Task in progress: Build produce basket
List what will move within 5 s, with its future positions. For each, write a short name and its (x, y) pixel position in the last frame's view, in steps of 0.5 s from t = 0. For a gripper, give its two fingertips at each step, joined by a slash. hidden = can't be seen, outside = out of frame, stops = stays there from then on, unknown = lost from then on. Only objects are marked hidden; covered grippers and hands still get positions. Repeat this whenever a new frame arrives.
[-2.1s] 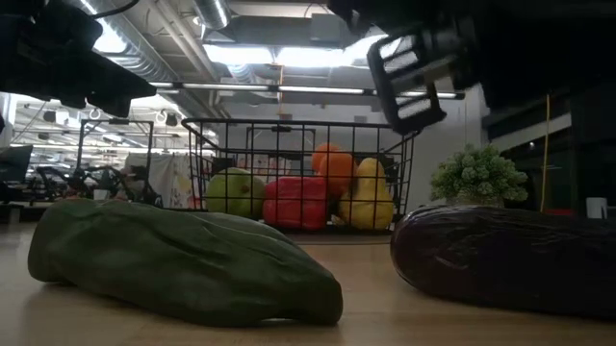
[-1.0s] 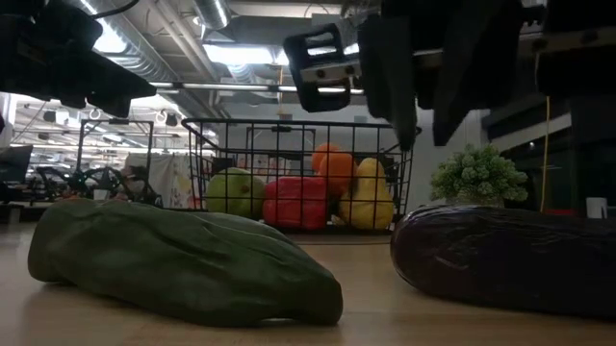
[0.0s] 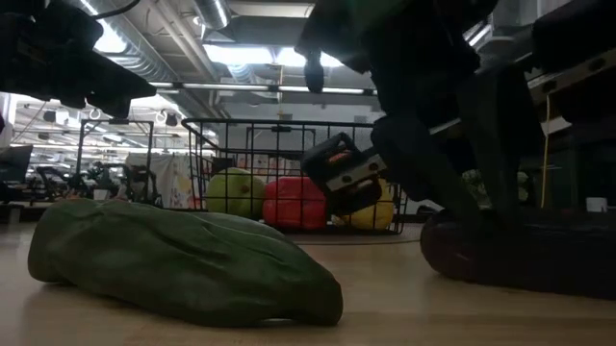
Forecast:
purple eggplant: (535, 253) (594, 241) (593, 235) (593, 235) (593, 235) (532, 243) (503, 243) (483, 240) stops
robot's right gripper: (486, 287)/(465, 291) (454, 287)/(441, 288) (502, 198)/(501, 198) outside outside (571, 295)/(570, 295) (512, 285)/(512, 285) (604, 270)/(600, 270) (606, 176)/(602, 177) (594, 94)/(591, 95) (527, 87)/(517, 89)

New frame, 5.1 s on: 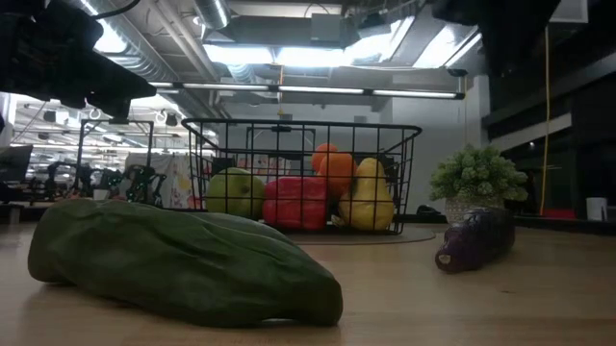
purple eggplant: (478, 239) (478, 239) (478, 239) (478, 239) (478, 239) (477, 239) (473, 239) (478, 238) (482, 237) (476, 226) (435, 160)
robot's right gripper: (519, 84)/(503, 87) (476, 103)/(442, 108) (497, 147)/(459, 148) (483, 166)/(444, 167) (509, 199)/(460, 196) (505, 214)/(458, 209) (496, 263)/(454, 250) (499, 278)/(458, 264) (498, 279)/(460, 265) (485, 274)/(469, 268) (441, 199)/(428, 193)

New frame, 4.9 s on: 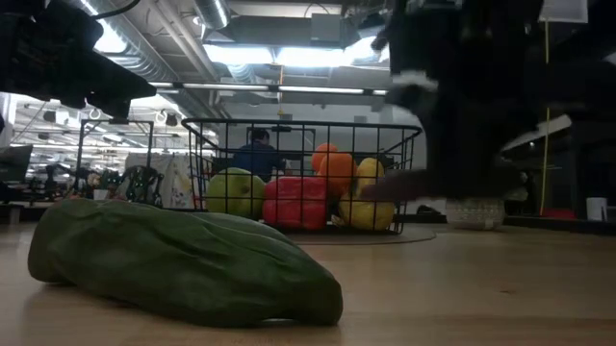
purple eggplant: (447, 183) (387, 71) (332, 45) (302, 38) (295, 45) (297, 52) (302, 58) (302, 90) (301, 128) (299, 159) (299, 159)
robot's right gripper: (453, 224)/(438, 218) (397, 108)/(386, 102) (344, 47)/(338, 44) (293, 49)/(293, 51) (287, 57)/(288, 59) (287, 60)/(288, 64) (293, 69)/(294, 69) (294, 69)/(294, 69) (286, 47)/(286, 61) (353, 65)/(342, 89) (487, 61)/(456, 84)

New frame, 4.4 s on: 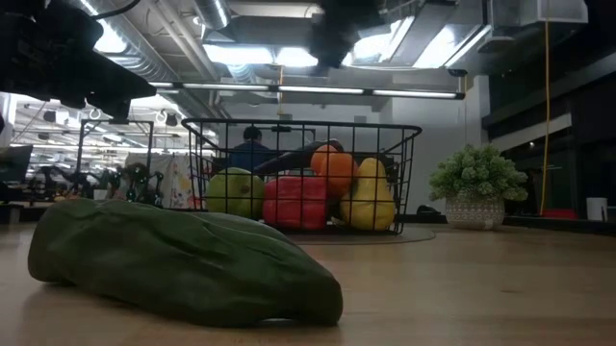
green pepper: (181, 261) (181, 261) (181, 261) (181, 261) (181, 261) (228, 264) (300, 267) stops
robot's right gripper: (308, 52)/(300, 75) (467, 70)/(442, 91) (407, 52)/(377, 65) outside outside outside (25, 248)/(25, 248) (121, 193)/(121, 193) (263, 30)/(263, 30) outside (350, 53)/(350, 53)

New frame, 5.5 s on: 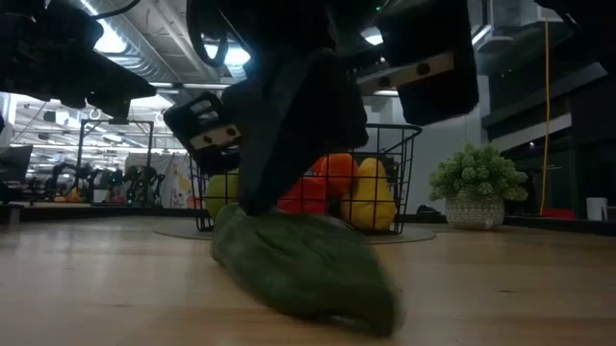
green pepper: (306, 267) (367, 252) (412, 235) (384, 227) stops
robot's right gripper: (248, 215)/(248, 215) (325, 261)/(325, 261) (401, 247)/(401, 247) (493, 209)/(493, 209) (532, 84)/(532, 84) (492, 144)/(491, 145) (521, 161)/(521, 161) (517, 162)/(507, 159) (460, 164)/(434, 158) (401, 197)/(377, 183) (392, 227)/(373, 210)

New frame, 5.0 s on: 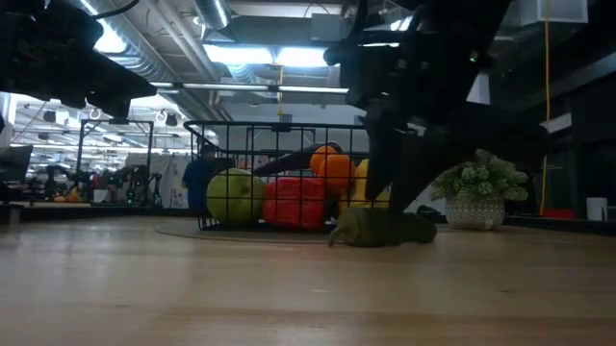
green pepper: (384, 227) (385, 227) (386, 228) (388, 228) (394, 228) (398, 229) (401, 215) (403, 146) (409, 67) (387, 20) (377, 44)
robot's right gripper: (392, 227)/(373, 210) (392, 242)/(371, 225) (379, 229)/(363, 212) (389, 230)/(363, 205) (406, 261)/(384, 234) (405, 259)/(393, 242) (400, 247)/(391, 235) (407, 178)/(397, 168) (410, 96)/(403, 86) (390, 36)/(386, 28) (380, 55)/(378, 48)

